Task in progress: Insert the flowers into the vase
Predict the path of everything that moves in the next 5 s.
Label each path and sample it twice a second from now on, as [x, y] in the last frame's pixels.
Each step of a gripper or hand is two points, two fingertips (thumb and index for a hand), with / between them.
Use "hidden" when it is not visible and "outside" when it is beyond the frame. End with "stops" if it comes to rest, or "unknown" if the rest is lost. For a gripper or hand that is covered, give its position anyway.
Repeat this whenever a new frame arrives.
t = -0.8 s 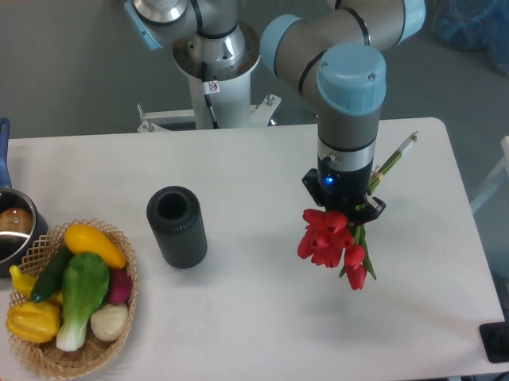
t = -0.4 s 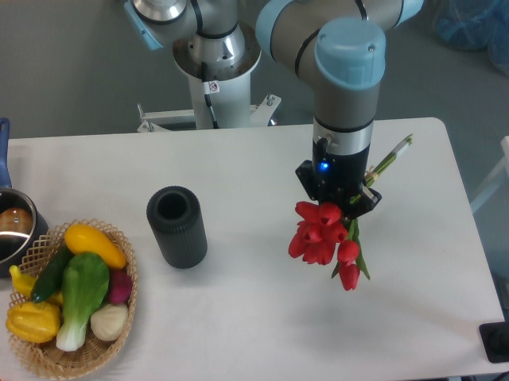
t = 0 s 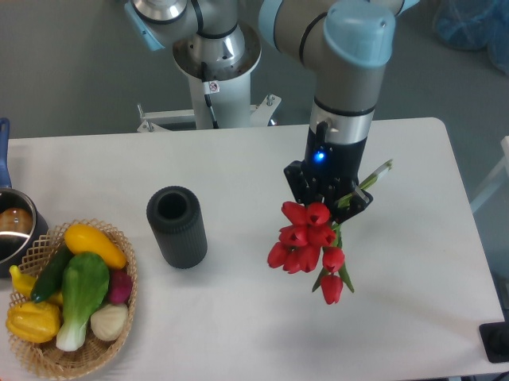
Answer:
red tulip bouquet: [321, 233] [266, 221] [205, 165] [170, 119] [154, 110] [151, 119] [157, 129] [161, 149] [165, 176] [164, 185] [162, 193]
gripper: [319, 231]/[319, 231] [268, 210]/[268, 210] [210, 158]/[210, 158] [177, 117]/[177, 117] [158, 110]/[158, 110] [154, 120]/[154, 120] [161, 130]/[161, 130] [165, 148]/[165, 148] [174, 175]/[168, 168] [172, 195]/[161, 181] [198, 211]/[168, 175]

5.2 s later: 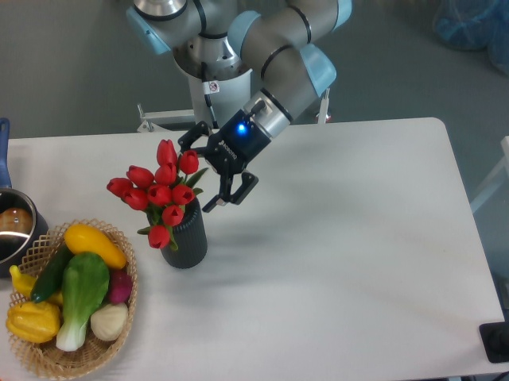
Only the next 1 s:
human hand: outside [182, 321]/[161, 303] [191, 288]/[152, 266]
gripper: [204, 212]/[174, 176] [262, 178]/[223, 152] [345, 199]/[303, 177]

